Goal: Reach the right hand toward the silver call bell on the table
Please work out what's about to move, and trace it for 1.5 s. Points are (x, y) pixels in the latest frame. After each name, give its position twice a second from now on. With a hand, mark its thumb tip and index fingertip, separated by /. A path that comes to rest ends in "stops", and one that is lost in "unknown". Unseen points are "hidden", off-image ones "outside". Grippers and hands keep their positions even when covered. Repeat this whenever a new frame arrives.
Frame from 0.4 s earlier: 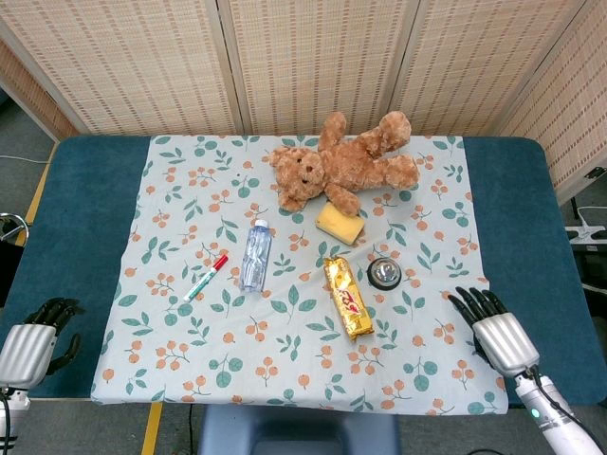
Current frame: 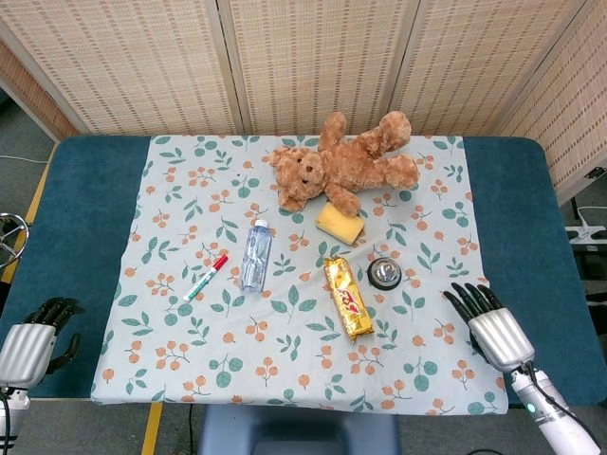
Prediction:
right robot hand: (472, 330)/(444, 292) (423, 297)/(393, 267) (388, 285)/(363, 260) (394, 281)/(367, 253)

